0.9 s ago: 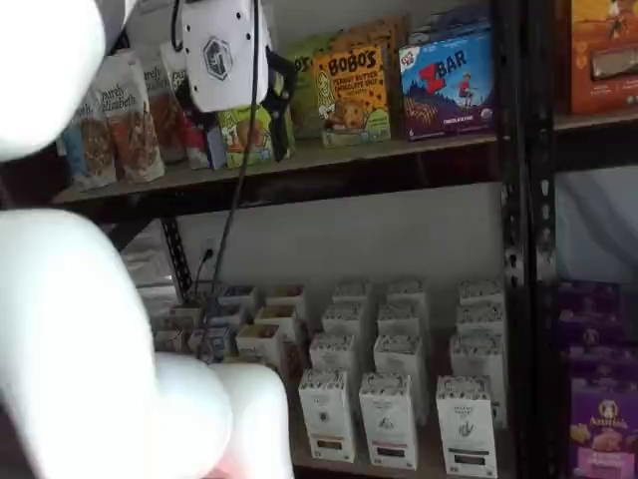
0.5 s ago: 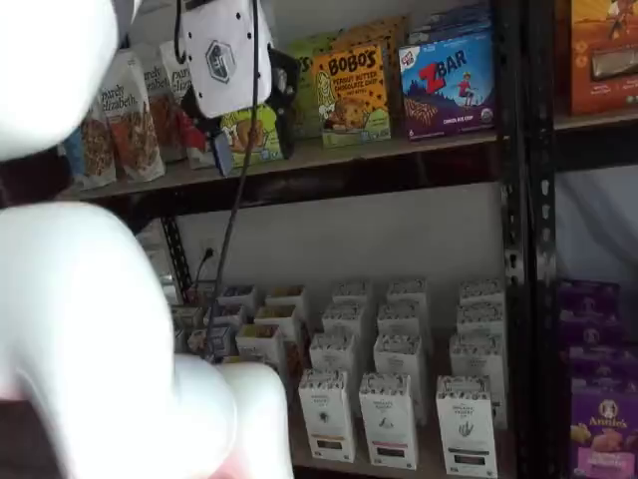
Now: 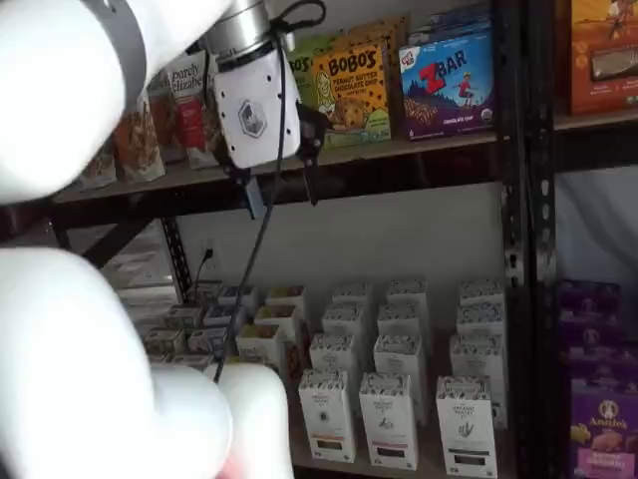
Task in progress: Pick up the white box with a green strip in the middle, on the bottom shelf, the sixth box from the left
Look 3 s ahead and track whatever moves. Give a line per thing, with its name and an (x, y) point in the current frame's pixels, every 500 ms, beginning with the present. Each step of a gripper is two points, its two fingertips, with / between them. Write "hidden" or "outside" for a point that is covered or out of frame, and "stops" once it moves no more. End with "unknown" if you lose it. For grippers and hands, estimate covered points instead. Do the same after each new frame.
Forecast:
gripper: (259, 203)/(314, 190) (286, 251)/(338, 239) (302, 283)/(351, 277) (310, 316)/(357, 311) (328, 341)/(373, 337) (355, 355)/(398, 350) (382, 372)/(425, 369)

